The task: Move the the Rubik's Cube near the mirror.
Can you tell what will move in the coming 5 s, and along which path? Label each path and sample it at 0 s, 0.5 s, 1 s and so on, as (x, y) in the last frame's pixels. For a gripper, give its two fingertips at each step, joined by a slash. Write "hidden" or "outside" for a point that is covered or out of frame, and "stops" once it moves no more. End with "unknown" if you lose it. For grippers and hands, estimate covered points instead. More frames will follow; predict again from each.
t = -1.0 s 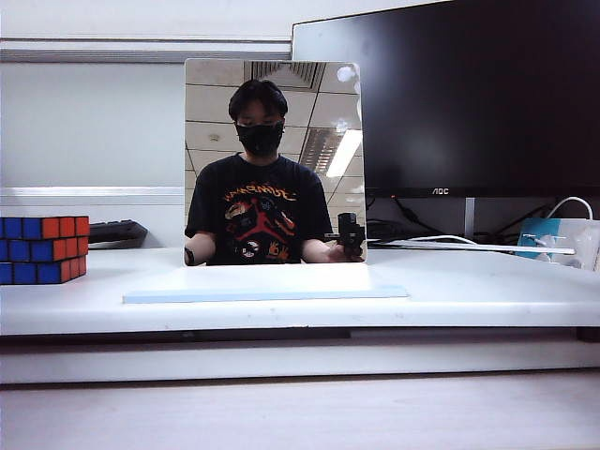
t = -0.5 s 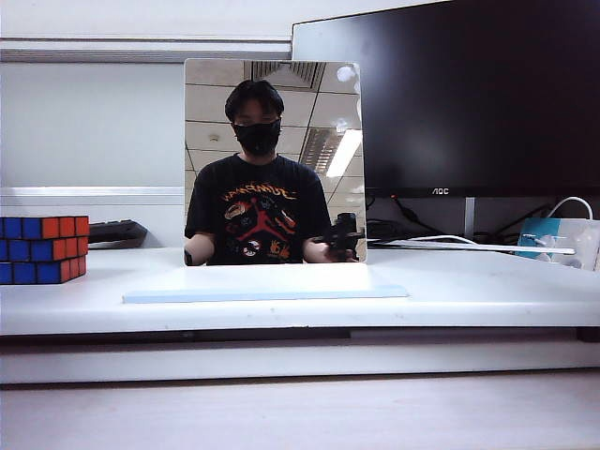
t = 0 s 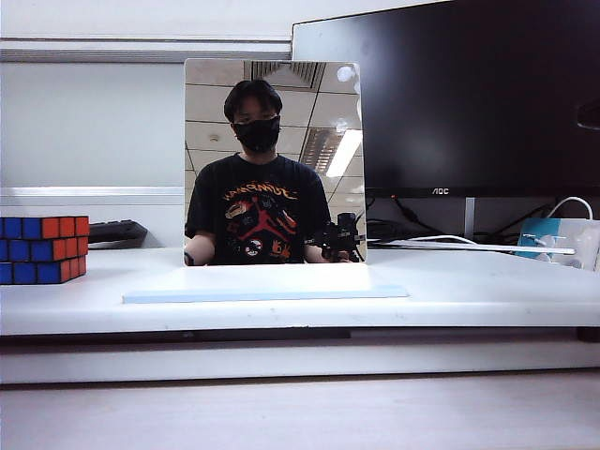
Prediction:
Rubik's Cube: (39, 250) (39, 250) (39, 250) (39, 250) (53, 246) (128, 219) (240, 173) (257, 236) (257, 238) (252, 248) (252, 248)
robot's left gripper: outside outside outside/(30, 117) outside/(74, 213) (26, 266)/(99, 255) (122, 243)/(158, 216) (242, 188)/(294, 167) (243, 248)/(298, 234) (236, 248)/(305, 230) (240, 131)/(326, 112) outside

